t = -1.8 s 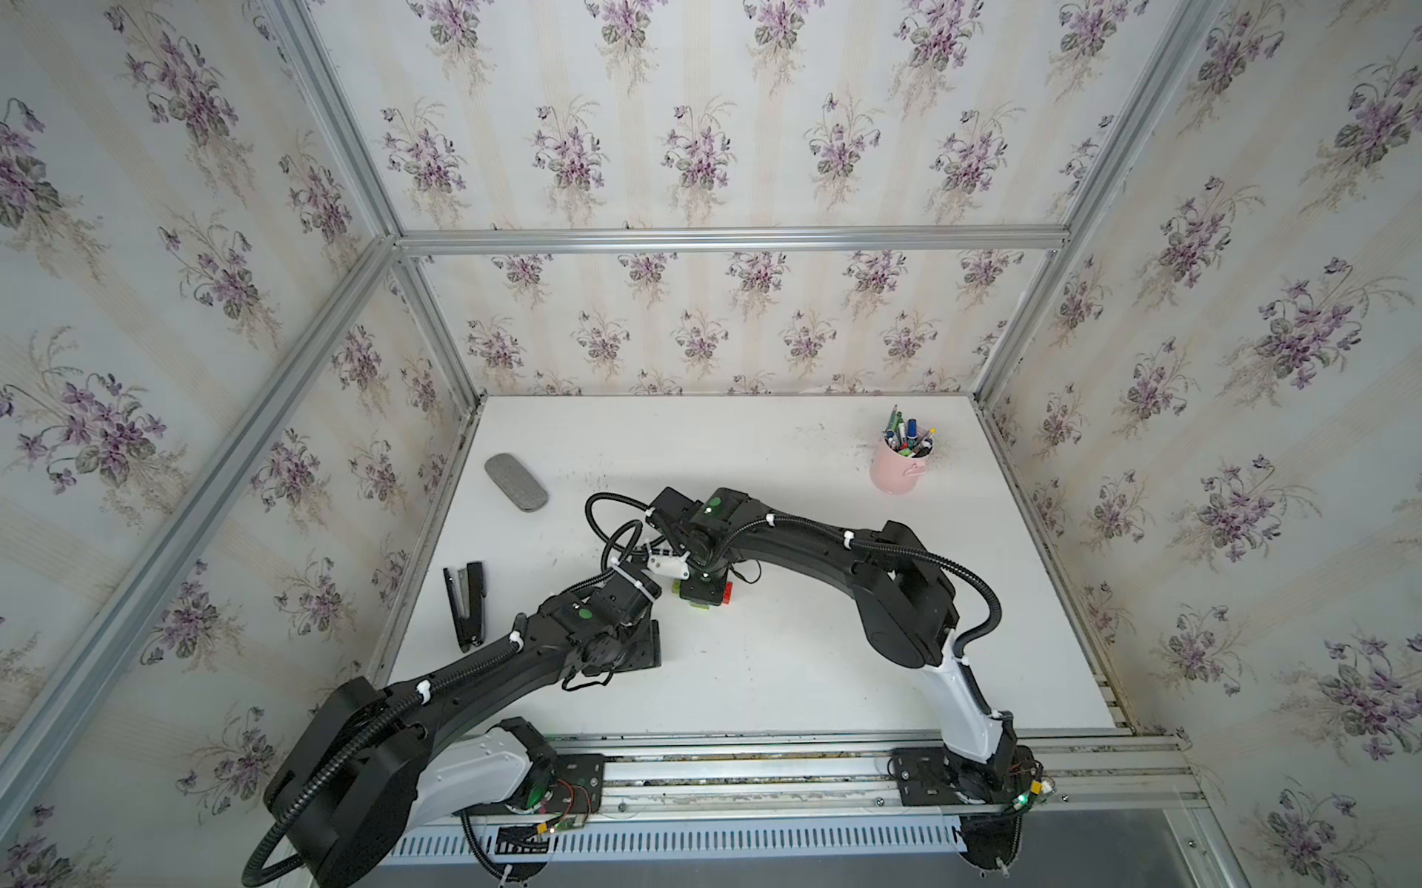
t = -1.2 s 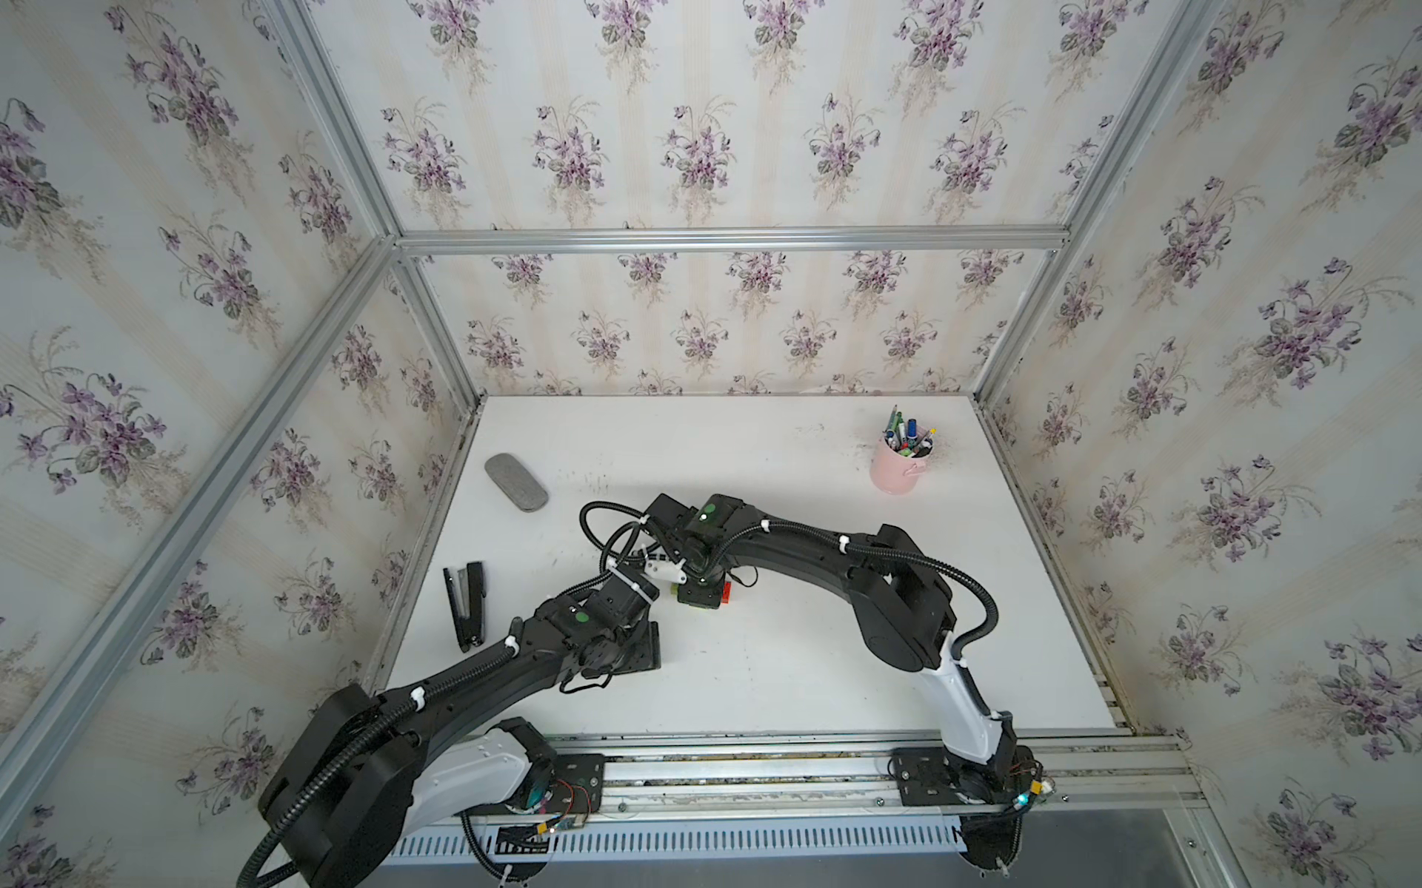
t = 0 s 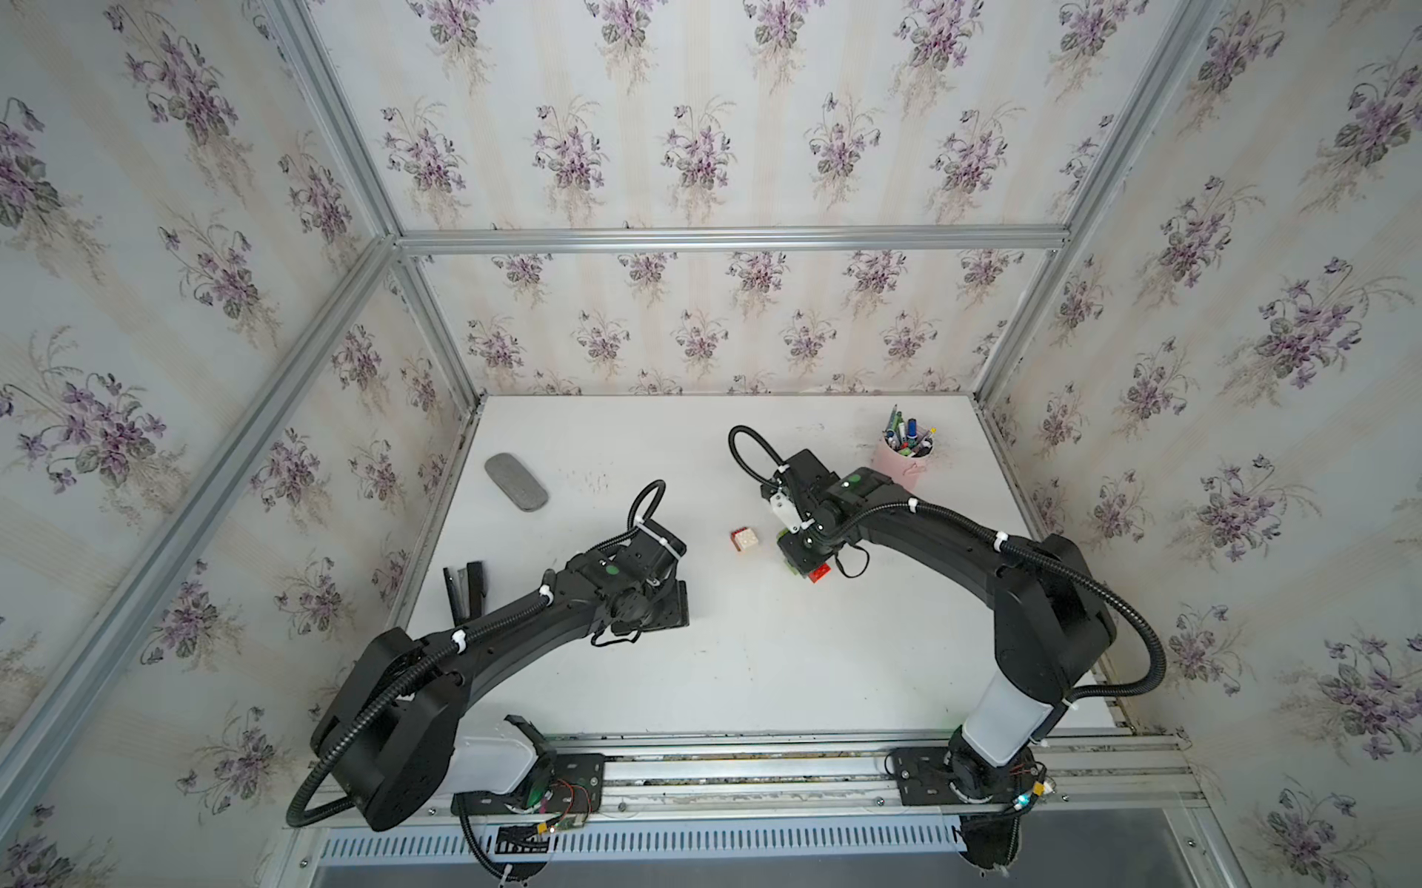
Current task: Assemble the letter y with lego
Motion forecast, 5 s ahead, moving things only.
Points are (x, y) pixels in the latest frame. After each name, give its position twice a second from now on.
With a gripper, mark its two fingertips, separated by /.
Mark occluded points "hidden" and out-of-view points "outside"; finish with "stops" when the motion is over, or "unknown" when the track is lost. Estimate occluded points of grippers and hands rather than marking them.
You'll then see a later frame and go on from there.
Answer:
red and white lego piece: (744, 539) (744, 539) (744, 539) (744, 539) hidden hidden (711, 588) hidden (709, 593) stops
robot's left gripper: (645, 617)/(684, 611) (652, 611)/(690, 606) (652, 612)/(690, 606) (651, 609)/(690, 604) (646, 614)/(685, 607) (643, 617)/(682, 611) (622, 618)/(661, 608) (617, 623)/(656, 612) (622, 619)/(660, 608) (642, 600)/(678, 591) (650, 593)/(686, 586)
robot's right gripper: (791, 562)/(805, 552) (802, 571)/(815, 562) (799, 571)/(821, 559) (761, 528)/(787, 514) (731, 539)/(755, 526) (733, 546)/(746, 539) (710, 589)/(720, 577) (703, 601)/(713, 584) (712, 564)/(728, 544) (801, 547)/(829, 538) (798, 572)/(823, 564)

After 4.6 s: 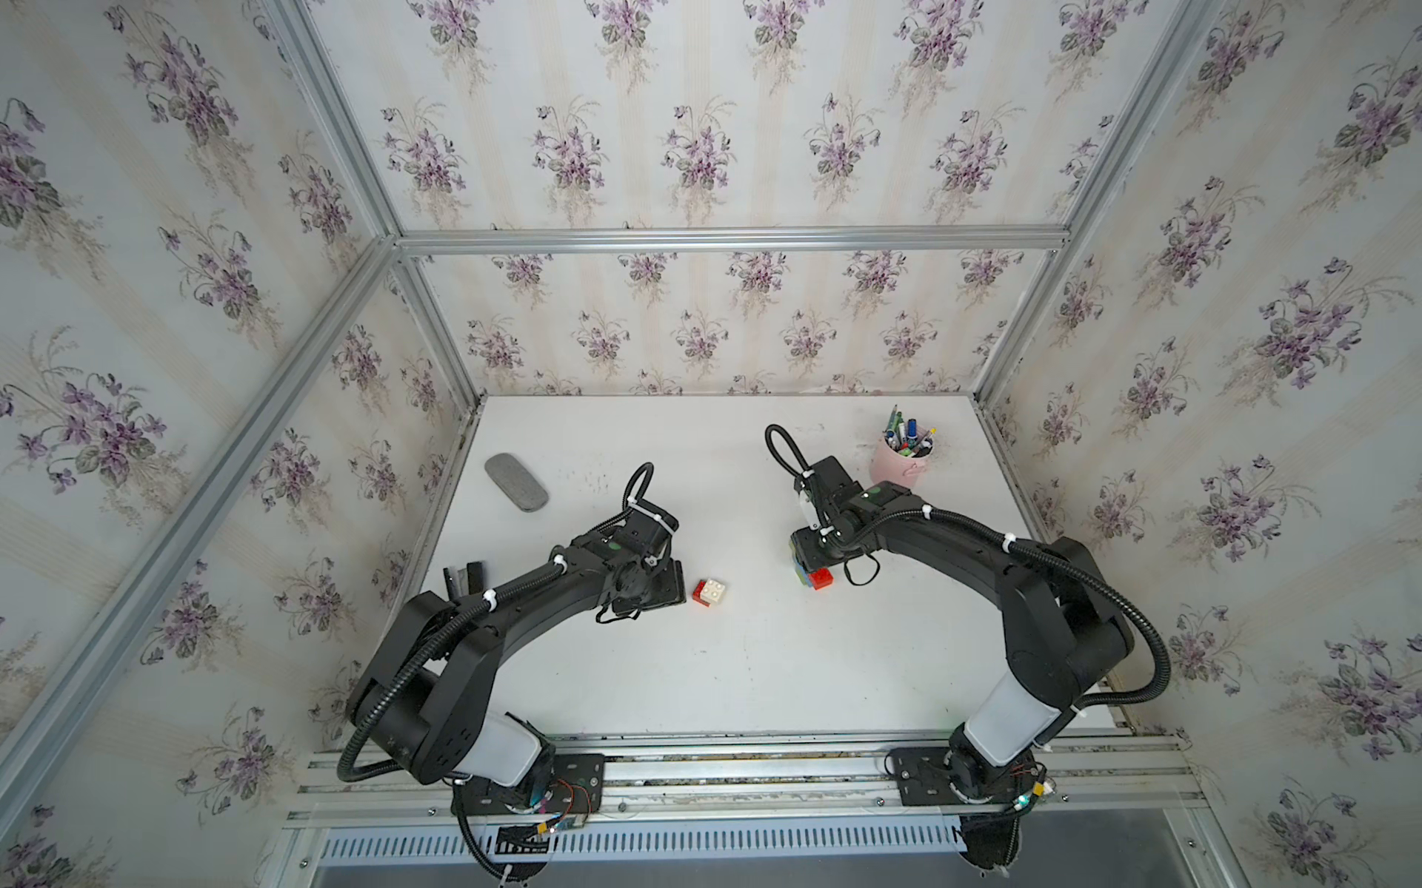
green, blue and red lego assembly: (811, 564) (809, 564) (806, 555) (796, 553) (778, 558) (760, 563) (746, 567) (742, 568) (738, 570) (738, 573) (750, 567)
robot's left gripper: (644, 600)/(680, 592) (650, 594)/(686, 587) (656, 593)/(685, 587) (669, 596)/(697, 592) (658, 610)/(691, 604) (674, 605)/(710, 597) (676, 607)/(709, 598) (681, 603)/(712, 595) (681, 602)/(712, 594) (678, 605)/(710, 597) (675, 615)/(706, 607)
robot's right gripper: (800, 559)/(828, 550) (798, 572)/(820, 565) (796, 565)/(812, 561) (783, 566)/(798, 561) (761, 568)/(775, 564) (743, 581)/(757, 577) (729, 580)/(744, 577) (724, 583)/(740, 580) (727, 585)/(744, 582) (724, 586)/(741, 583) (737, 581)/(753, 577)

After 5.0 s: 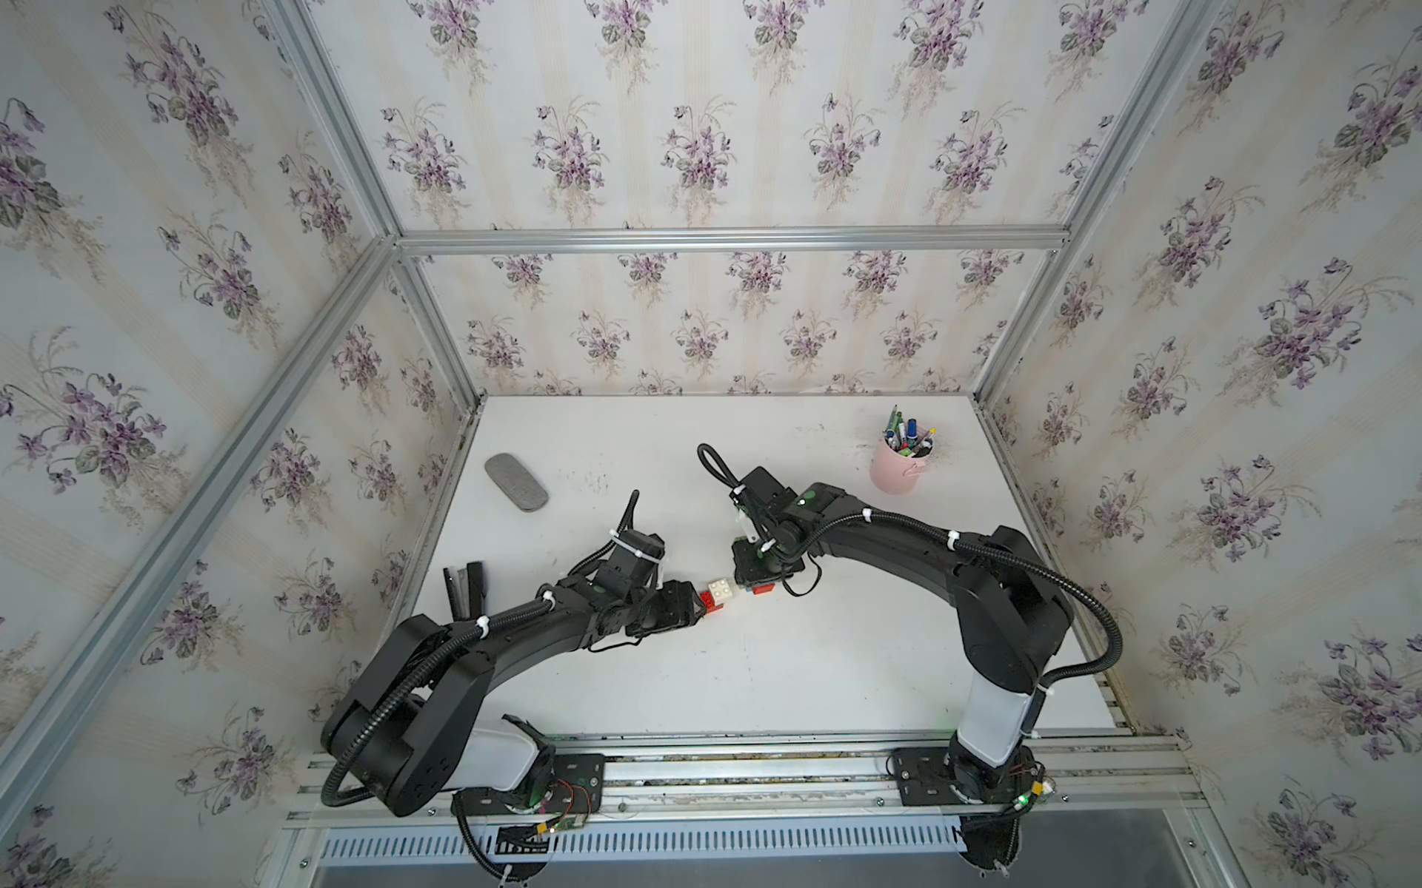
green, blue and red lego assembly: (751, 566) (753, 564) (764, 569) (774, 575) (777, 577) (778, 578) (778, 579) (775, 578) (753, 566) (737, 569) (736, 571)
robot's right gripper: (738, 580)/(755, 576) (740, 578)/(757, 575) (747, 576)/(763, 572) (764, 587)/(780, 581) (768, 586)/(785, 580) (765, 592)/(786, 585) (766, 590)/(783, 583) (766, 589)/(782, 583) (743, 574)/(759, 569) (725, 578)/(741, 573) (723, 583)/(739, 578)

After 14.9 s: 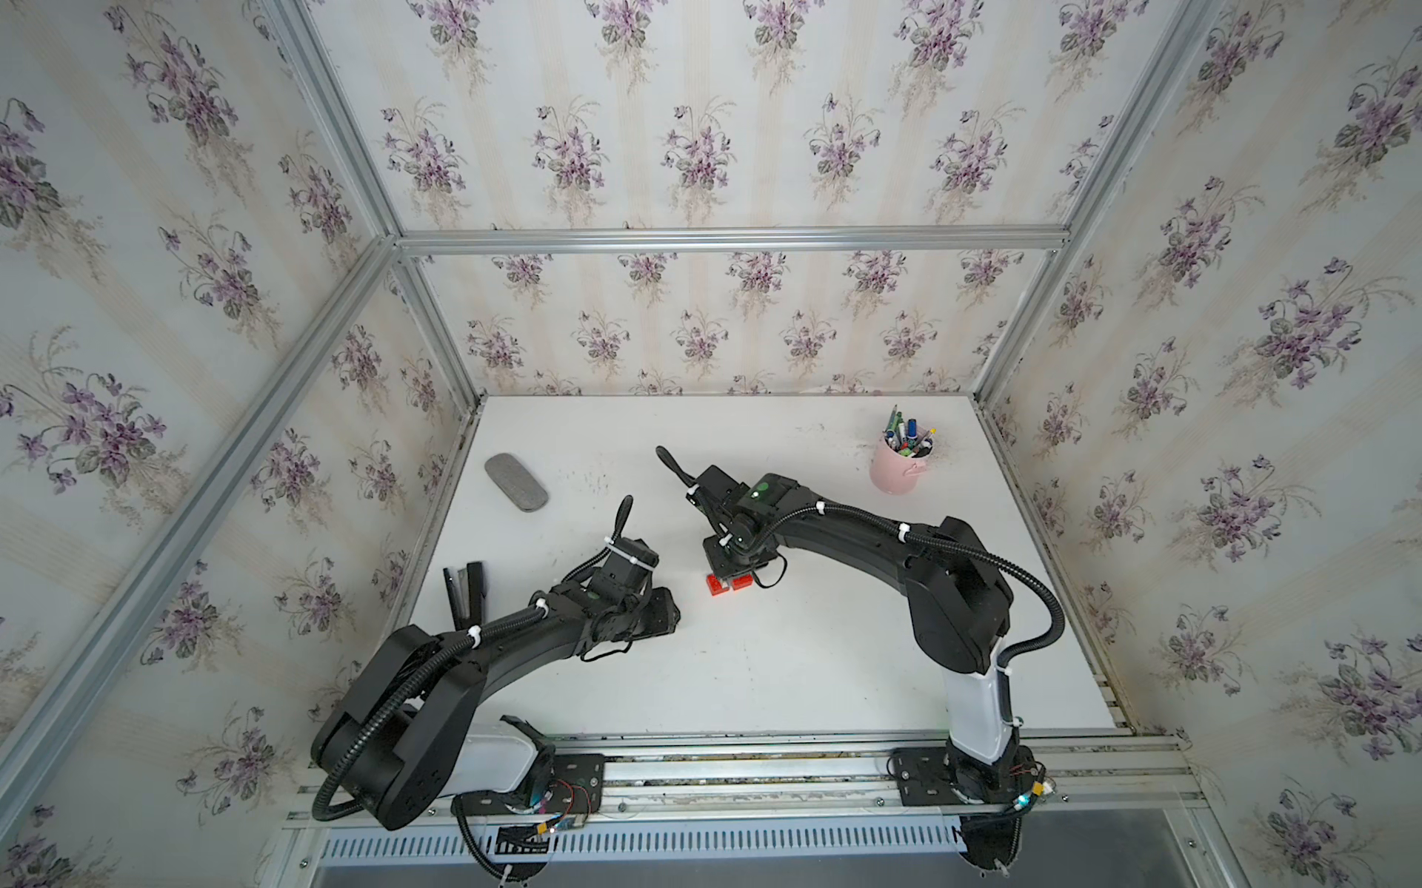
green, blue and red lego assembly: (729, 562) (740, 557) (735, 557) (733, 559) (731, 562) (731, 562) (731, 562) (729, 563) (722, 570) (711, 585) (712, 585)
red and white lego piece: (715, 579) (726, 577) (722, 577) (720, 582) (720, 582) (720, 582) (720, 582) (715, 583) (703, 591) (687, 609) (688, 606)
robot's left gripper: (659, 620)/(680, 616) (660, 618)/(681, 614) (661, 617)/(682, 613) (660, 618)/(681, 613) (660, 618)/(681, 613) (662, 613)/(685, 608) (662, 612)/(685, 606) (660, 615)/(682, 609) (654, 609)/(677, 604) (635, 594)/(658, 587) (639, 599)/(662, 593)
robot's right gripper: (723, 570)/(740, 564) (733, 567)/(749, 561) (729, 566)/(745, 560) (724, 570)/(744, 562) (720, 563)/(741, 555) (744, 554)/(768, 547) (729, 579)/(755, 569) (729, 586)/(750, 579) (734, 580)/(748, 574) (720, 604)/(731, 600) (723, 601)/(739, 601)

